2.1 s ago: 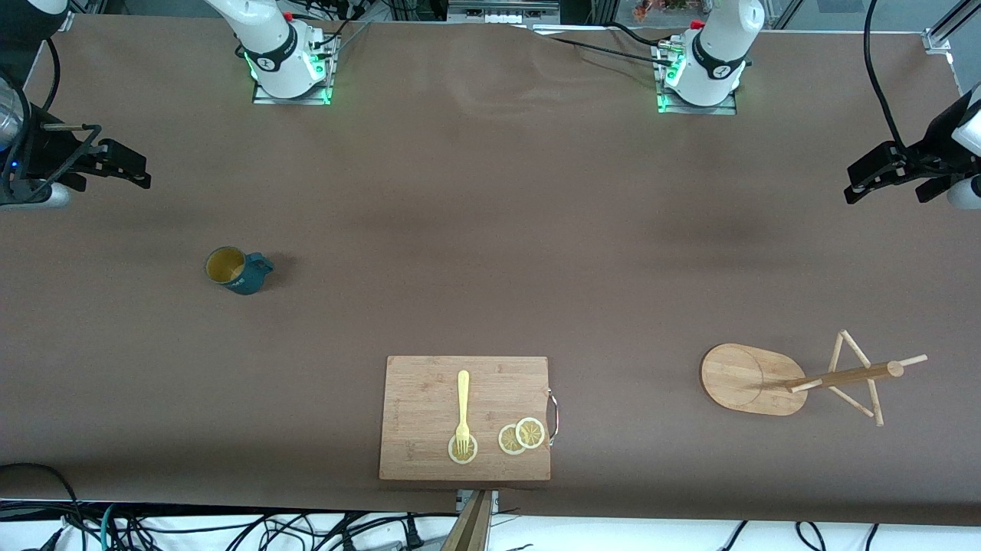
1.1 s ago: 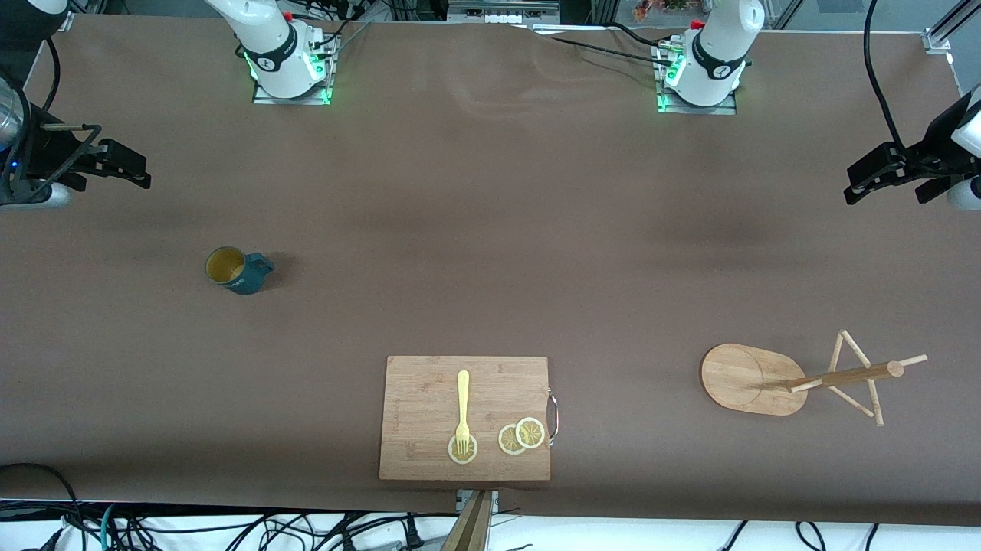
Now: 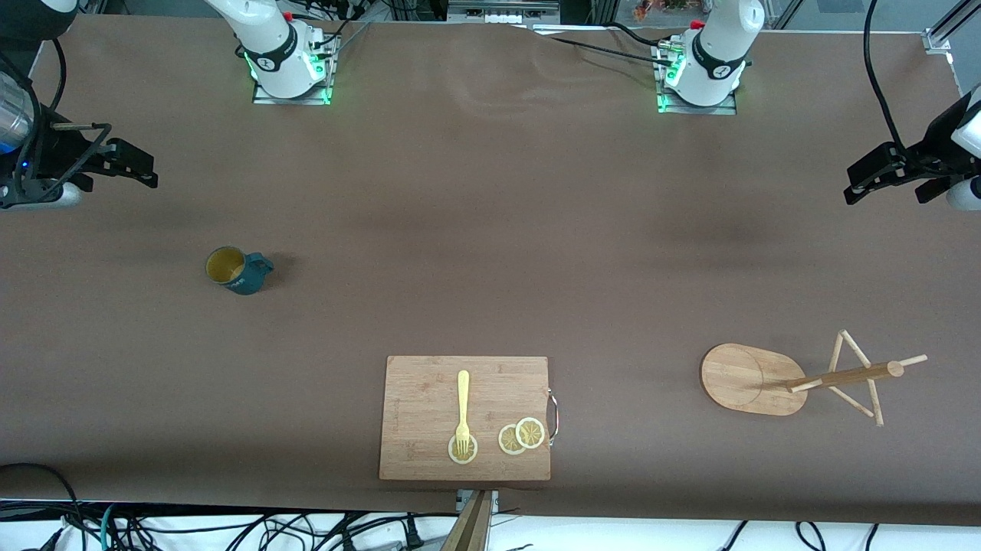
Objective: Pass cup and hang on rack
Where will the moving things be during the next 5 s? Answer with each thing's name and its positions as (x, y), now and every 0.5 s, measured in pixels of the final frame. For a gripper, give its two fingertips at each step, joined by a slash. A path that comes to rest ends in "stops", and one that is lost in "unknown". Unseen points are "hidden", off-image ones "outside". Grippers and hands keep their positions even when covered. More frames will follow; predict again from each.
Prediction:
teal cup with yellow interior: (238, 271) (238, 271) (238, 271) (238, 271) (238, 271) (238, 274) (239, 277) (263, 267) (376, 265) (488, 252) (525, 247)
robot's right gripper: (93, 186)/(152, 182) (95, 181)/(154, 178) (95, 201)/(148, 203) (126, 247)/(172, 250) (166, 256)/(206, 258) (201, 273)/(226, 273) (216, 278)/(218, 278) (238, 270)/(240, 270) (350, 267)/(352, 267) (469, 253)/(471, 253) (503, 247)/(505, 247)

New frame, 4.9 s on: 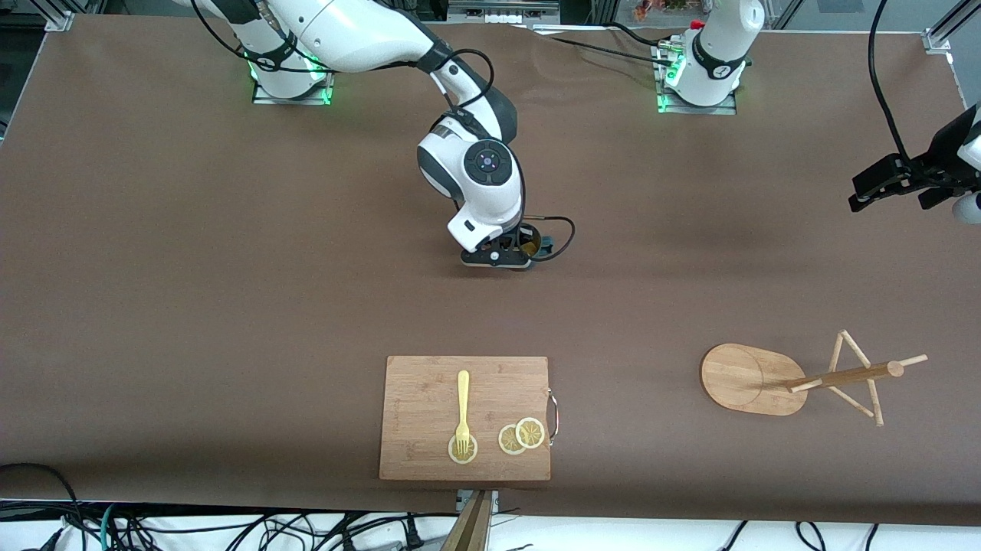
robot's left gripper: (854, 205)/(918, 202) (854, 205)/(918, 202) (855, 205)/(919, 202) (851, 206)/(915, 203) (772, 228)/(827, 230) (729, 254)/(774, 264) (683, 264)/(718, 286) (657, 256)/(680, 290) (623, 248)/(634, 288) (598, 243)/(601, 283) (582, 241)/(582, 280)
robot's right gripper: (504, 246)/(506, 246) (504, 249)/(507, 250) (501, 246)/(526, 249) (428, 231)/(477, 242) (267, 210)/(322, 229) (138, 232)/(193, 236) (98, 201)/(152, 198) (70, 193)/(123, 196) stops

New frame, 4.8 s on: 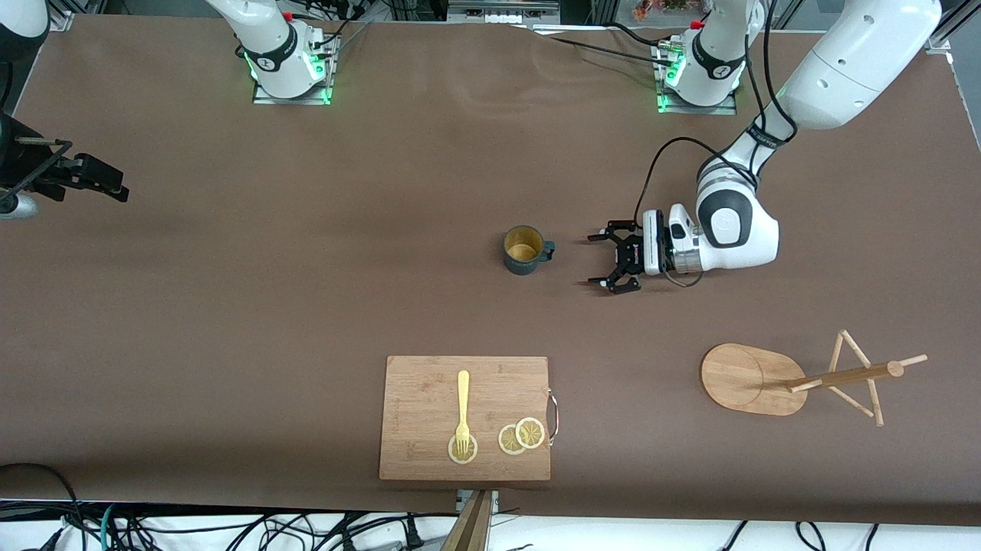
teal cup with yellow interior: (526, 249) (526, 249) (526, 249) (526, 249) (526, 249) (526, 249) (526, 249) (526, 250) (527, 251) (544, 255) (577, 250)
robot's left gripper: (588, 242)/(588, 281) (575, 241)/(575, 279) (565, 238)/(565, 276) (555, 232)/(554, 270) (550, 235)/(549, 271) (540, 240)/(539, 267) (539, 242)/(538, 266) (543, 247)/(542, 267) (543, 254)/(543, 263) (554, 258)/(554, 267) (595, 253)/(596, 262)

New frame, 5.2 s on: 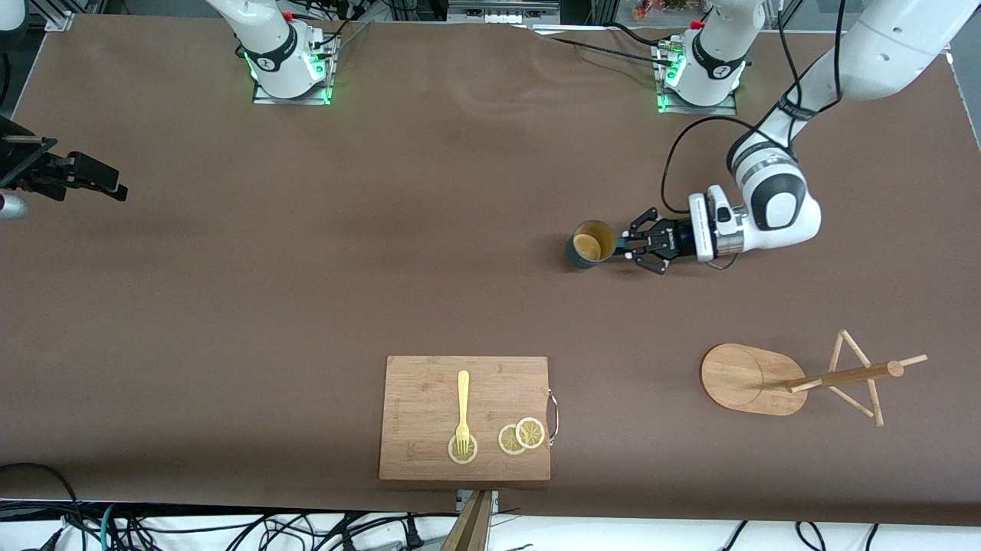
teal cup with yellow interior: (592, 245) (649, 220) (705, 209) (752, 213) (782, 230) (801, 249) (819, 265) (827, 281) (829, 296) (831, 305) (836, 314)
robot's left gripper: (610, 245)/(611, 254) (673, 213)/(673, 223) (729, 201)/(729, 211) (768, 201)/(766, 210) (803, 217)/(798, 223) (817, 234)/(810, 237) (838, 251)/(830, 253) (847, 266)/(838, 268) (847, 281)/(837, 282) (848, 289)/(837, 290) (853, 299)/(841, 298)

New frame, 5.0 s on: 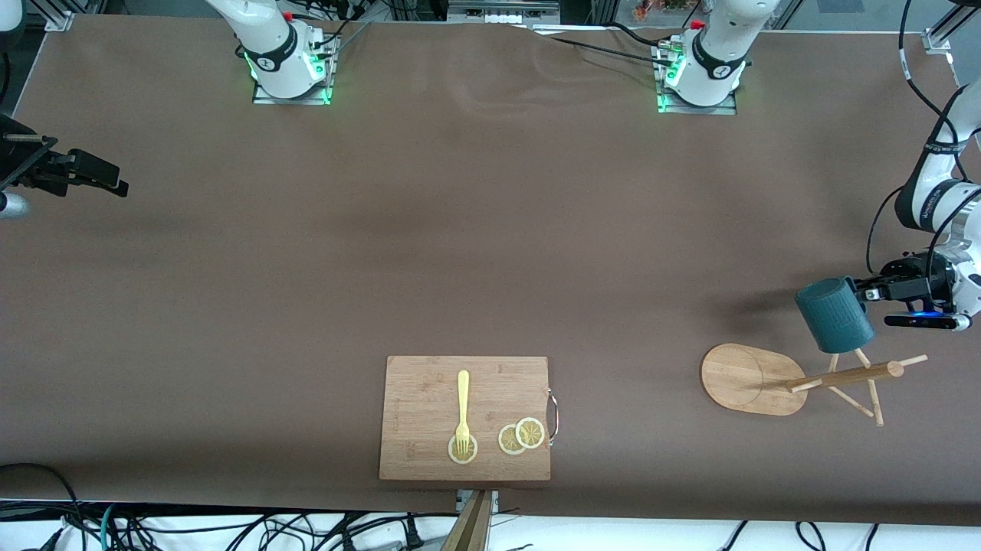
teal cup with yellow interior: (835, 314) (839, 316) (840, 321) (837, 331) (836, 339) stops
robot's left gripper: (852, 298)/(841, 298) (853, 300)/(842, 299) (860, 303)/(848, 303) (868, 304)/(840, 303) (902, 288)/(859, 295) (944, 241)/(918, 261) (925, 191)/(931, 220) (887, 161)/(913, 189) (853, 153)/(895, 171) (850, 152)/(910, 152) (853, 156)/(913, 150)

